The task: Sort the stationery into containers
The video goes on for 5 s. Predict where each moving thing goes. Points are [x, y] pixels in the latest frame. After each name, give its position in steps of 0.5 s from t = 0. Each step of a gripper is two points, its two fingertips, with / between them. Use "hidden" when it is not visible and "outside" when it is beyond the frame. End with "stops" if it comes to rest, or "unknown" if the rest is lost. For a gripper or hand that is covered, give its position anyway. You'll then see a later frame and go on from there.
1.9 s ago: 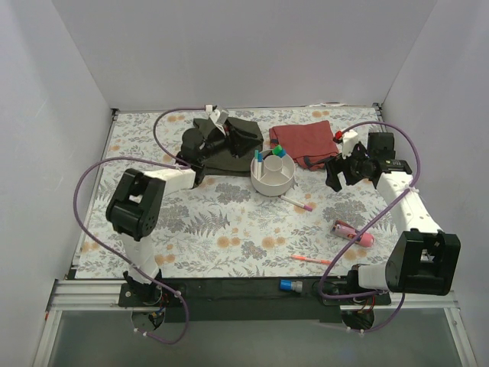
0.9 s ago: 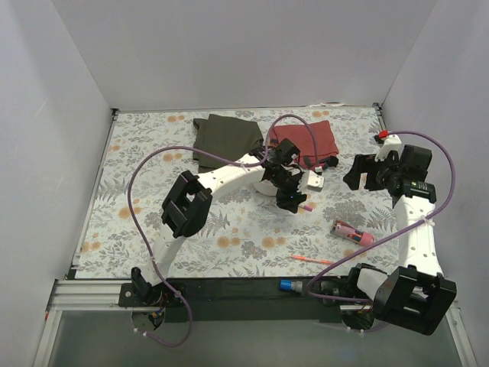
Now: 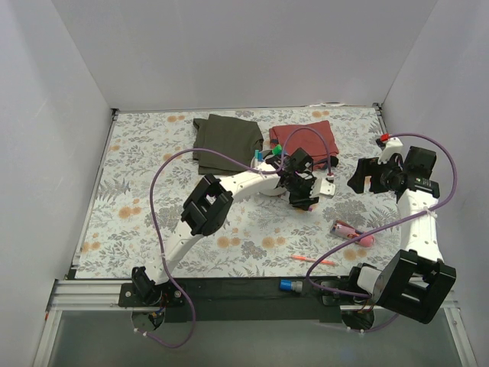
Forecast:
white marker with pink cap: [296, 203] [290, 209] [269, 156] [256, 146] [256, 145] [258, 147] [255, 162] stops
robot's left gripper: [309, 205]/[308, 211] [300, 212]/[300, 214] [279, 154]/[280, 156] [262, 132]/[263, 133] [261, 132]/[262, 133] [262, 136]/[263, 136] [258, 137]/[265, 141] [261, 147]/[266, 160] [288, 221]/[289, 234] [299, 244]/[299, 252] [318, 257]/[318, 261]
robot's right gripper: [349, 182]/[371, 179] [353, 174]/[376, 171] [356, 169]/[378, 167] [334, 182]/[358, 174] [334, 180]/[358, 173] [334, 181]/[358, 173] [334, 181]/[357, 173] [336, 178]/[360, 176] [359, 174]/[383, 178] stops

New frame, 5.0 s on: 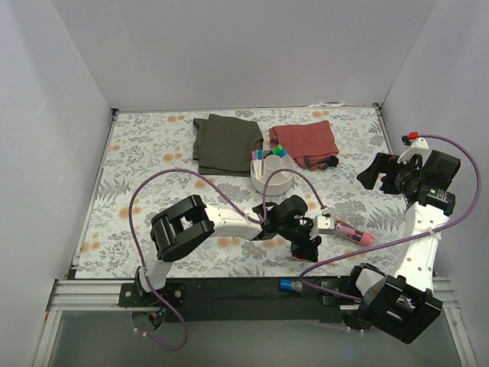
orange pen: [313, 260] [313, 260] [313, 260] [313, 261] [290, 213] [287, 165] [290, 147] [287, 159] [282, 173] [284, 180] [284, 180]
robot's left gripper: [318, 255]/[318, 260] [325, 257]/[326, 262] [327, 261]/[328, 265] [334, 261]/[335, 264] [300, 212]/[301, 214] [309, 145]/[311, 148] [298, 136]/[300, 138] [293, 150]/[295, 152] [290, 153]/[295, 157] [273, 126]/[288, 143] [194, 137]/[218, 141]
robot's right gripper: [359, 175]/[382, 178] [360, 176]/[384, 178] [361, 175]/[384, 178] [361, 177]/[384, 179] [366, 163]/[389, 166] [366, 161]/[388, 165] [367, 164]/[388, 169] [366, 167]/[387, 173] [364, 170]/[385, 176] [352, 176]/[372, 176] [303, 216]/[317, 199]

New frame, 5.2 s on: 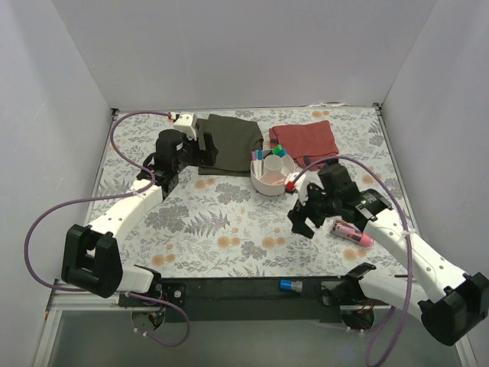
robot's right gripper: [292, 230]/[301, 208] [276, 264]/[283, 238] [273, 274]/[275, 247] [282, 275]/[277, 247] [278, 284]/[277, 259] [277, 287]/[279, 262] [276, 286]/[278, 263] [278, 280]/[277, 255] [295, 284]/[290, 260] [286, 288]/[280, 264] [284, 291]/[279, 268]

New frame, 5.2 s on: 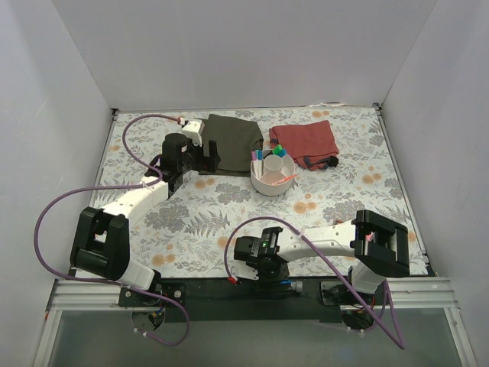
short blue and grey cylinder: [290, 286] [289, 275] [285, 263] [274, 225] [275, 182] [280, 151] [284, 154] [289, 156] [288, 162] [288, 168] [288, 170]
robot's left gripper: [197, 153]/[220, 158] [196, 155]/[218, 160] [194, 153]/[217, 158] [193, 149]/[216, 153] [196, 156]/[219, 159] [203, 148]/[225, 151] [206, 146]/[227, 149] [206, 145]/[227, 148] [210, 146]/[231, 150] [212, 146]/[233, 151] [212, 139]/[233, 146]
robot's right gripper: [285, 291]/[280, 271] [284, 286]/[282, 277] [285, 277]/[282, 268] [262, 218]/[263, 209] [262, 185]/[265, 176] [277, 147]/[283, 140] [282, 147]/[289, 142] [285, 155]/[292, 150] [285, 160]/[292, 155] [284, 161]/[294, 154] [311, 152]/[326, 141]

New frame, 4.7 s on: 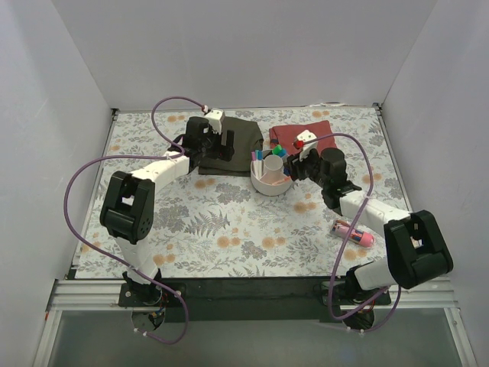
clear tube with pink cap: [352, 233] [352, 233] [352, 233] [353, 233] [355, 230] [351, 227] [316, 223] [278, 211] [270, 218] [277, 222] [277, 229]
robot's left gripper: [213, 146]/[234, 151] [212, 130]/[233, 138] [217, 126]/[237, 137] [218, 132]/[238, 143] [216, 133]/[236, 143] [219, 136]/[237, 147] [226, 160]/[235, 180] [225, 192]/[230, 211] [224, 195]/[229, 214] [246, 193]/[247, 215] [291, 211]/[288, 230]
robot's right gripper: [285, 162]/[296, 154] [336, 164]/[350, 150] [360, 232]/[367, 215] [359, 247]/[362, 229] [364, 245]/[366, 229] [364, 232]/[365, 222] [326, 226]/[321, 215] [290, 217]/[285, 207] [288, 226]/[283, 213] [306, 207]/[306, 190] [351, 187]/[365, 175]

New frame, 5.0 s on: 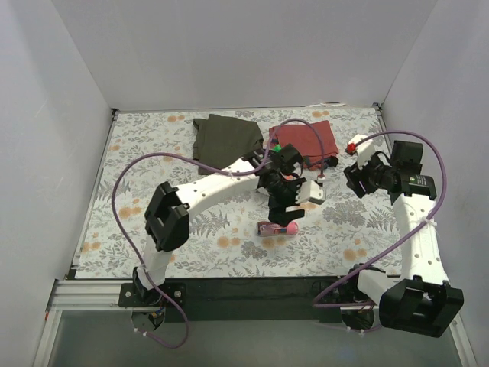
clear tube with pink cap: [277, 229] [278, 234] [280, 232] [278, 234] [278, 235] [284, 235] [284, 180] [275, 155] [281, 139] [278, 150] [277, 154]
robot's left gripper: [288, 208]/[286, 227] [288, 231]/[287, 249] [292, 231]/[294, 249] [291, 233]/[292, 250] [289, 235]/[289, 250] [292, 235]/[292, 247] [285, 168]/[289, 180] [281, 143]/[287, 156] [282, 130]/[287, 141] [278, 142]/[283, 152] [278, 141]/[283, 152]
robot's right gripper: [347, 184]/[360, 172] [353, 193]/[367, 182] [350, 193]/[362, 183] [362, 184]/[377, 175] [366, 182]/[383, 175] [367, 183]/[383, 176] [364, 182]/[380, 177] [359, 179]/[373, 176] stops

